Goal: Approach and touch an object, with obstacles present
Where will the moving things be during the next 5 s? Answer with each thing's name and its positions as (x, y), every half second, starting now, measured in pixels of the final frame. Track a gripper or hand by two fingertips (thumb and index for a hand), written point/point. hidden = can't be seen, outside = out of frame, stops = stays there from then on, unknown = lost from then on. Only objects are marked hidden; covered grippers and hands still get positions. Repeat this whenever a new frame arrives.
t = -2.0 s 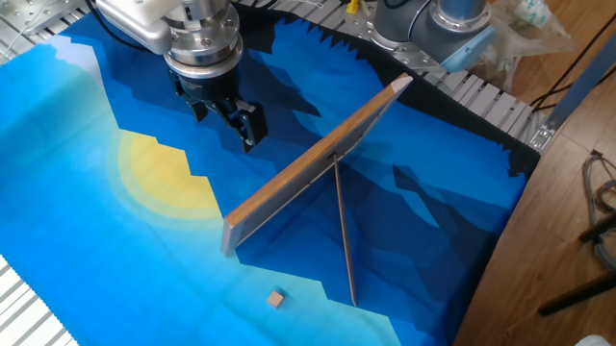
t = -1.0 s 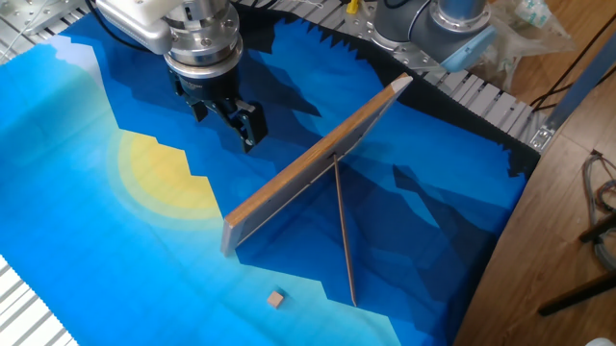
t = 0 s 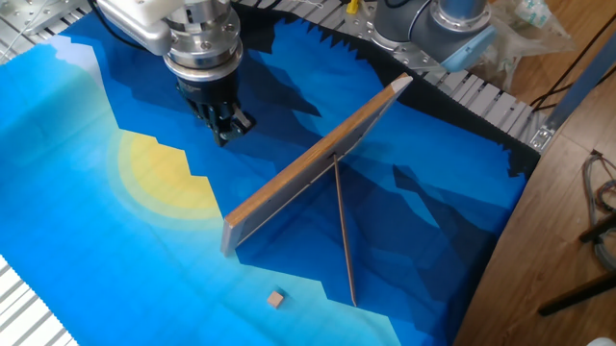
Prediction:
gripper: (224, 138)/(224, 138) (225, 144)/(224, 143) (224, 156)/(223, 156) (223, 162)/(222, 162) (228, 150)/(227, 150) (230, 139)/(229, 138) (228, 147)/(227, 147) (224, 151)/(224, 151) (217, 161)/(217, 161) (229, 133)/(229, 132) (256, 117)/(256, 116)

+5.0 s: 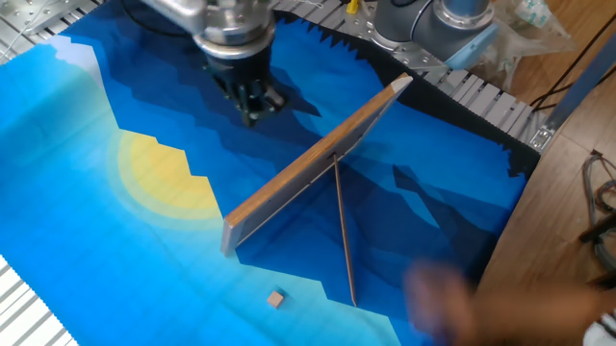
wooden picture frame: (309, 174) (305, 171) (293, 160) (263, 138) (248, 134) (235, 133) (222, 127) (228, 128) (219, 119) (212, 113) (214, 115)
human hand: (416, 322)/(410, 279) (370, 133)/(370, 109) (359, 115)/(366, 99) (337, 100)/(343, 86) (329, 118)/(328, 98) (310, 115)/(310, 95) (298, 121)/(296, 101) (301, 127)/(300, 106) (289, 117)/(292, 96) (280, 112)/(285, 92) (280, 111)/(285, 91)
gripper: (253, 117)/(253, 117) (255, 126)/(255, 126) (261, 115)/(260, 114) (301, 107)/(300, 107) (305, 178)/(305, 178) (298, 215)/(298, 215) (304, 210)/(303, 209) (326, 227)/(325, 226) (313, 268)/(312, 267) (293, 280)/(293, 280) (295, 270)/(295, 269)

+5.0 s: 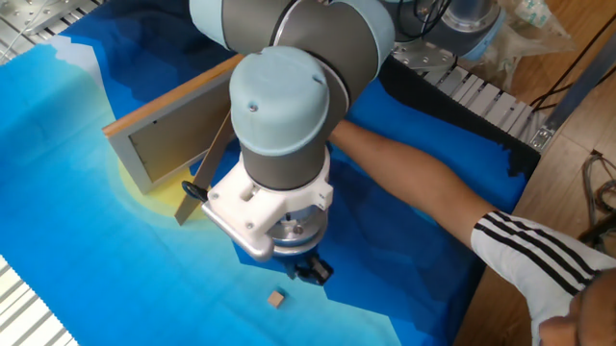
small wooden cube: (276, 299) (276, 299) (276, 299) (276, 299) (275, 299) (272, 297) hidden hidden (261, 287) stops
human hand: (280, 111)/(285, 91) (297, 122)/(295, 102) (333, 192)/(334, 180) (341, 217)/(345, 209) (341, 217)/(345, 209) (341, 217)/(345, 209) (341, 217)/(345, 209) (340, 218)/(344, 209) (339, 218)/(343, 210) (293, 270)/(281, 254) (260, 299)/(248, 288)
gripper: (296, 270)/(296, 270) (295, 281)/(294, 281) (289, 294)/(289, 293) (285, 301)/(284, 301) (284, 306)/(284, 305) (277, 304)/(277, 304) (268, 297)/(267, 297) (271, 285)/(271, 284) (264, 241)/(264, 240) (247, 202)/(247, 201) (238, 232)/(237, 232)

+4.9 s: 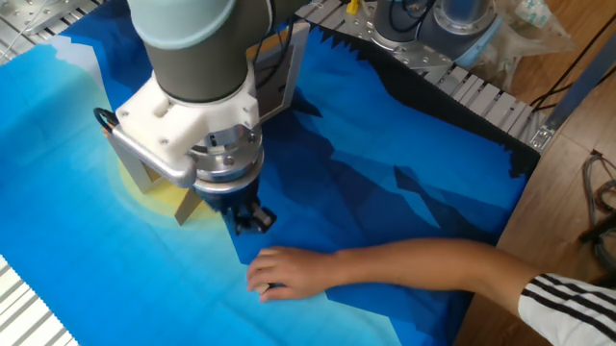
human hand: (260, 299)/(248, 288) (261, 300)/(246, 286) outside outside outside outside outside outside outside outside (354, 247)/(339, 173)
gripper: (241, 224)/(241, 224) (233, 233)/(232, 232) (230, 178)/(230, 178) (216, 131)/(215, 131) (217, 128)/(217, 128) (216, 144)/(216, 144) (212, 197)/(212, 197) (206, 201)/(206, 201) (200, 205)/(199, 205) (206, 144)/(205, 144) (205, 107)/(205, 107)

